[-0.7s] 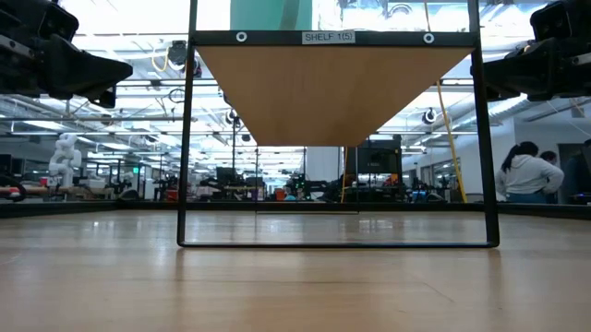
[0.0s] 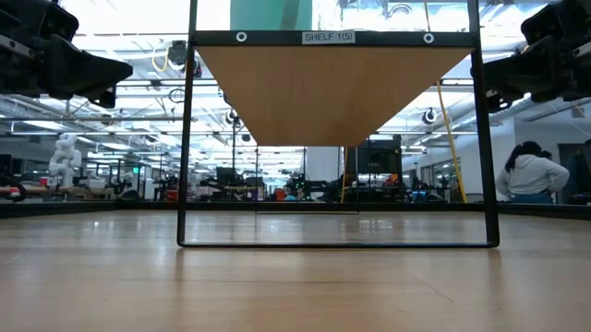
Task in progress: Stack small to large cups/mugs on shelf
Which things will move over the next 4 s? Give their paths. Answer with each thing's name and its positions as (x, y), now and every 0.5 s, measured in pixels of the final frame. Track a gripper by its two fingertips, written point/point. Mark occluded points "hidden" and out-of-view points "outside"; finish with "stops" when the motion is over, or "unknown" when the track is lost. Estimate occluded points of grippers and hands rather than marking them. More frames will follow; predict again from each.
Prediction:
robot's right gripper: (463, 89)/(463, 89) (463, 89)/(463, 89) (461, 78)/(461, 78) (460, 71)/(460, 71) stops

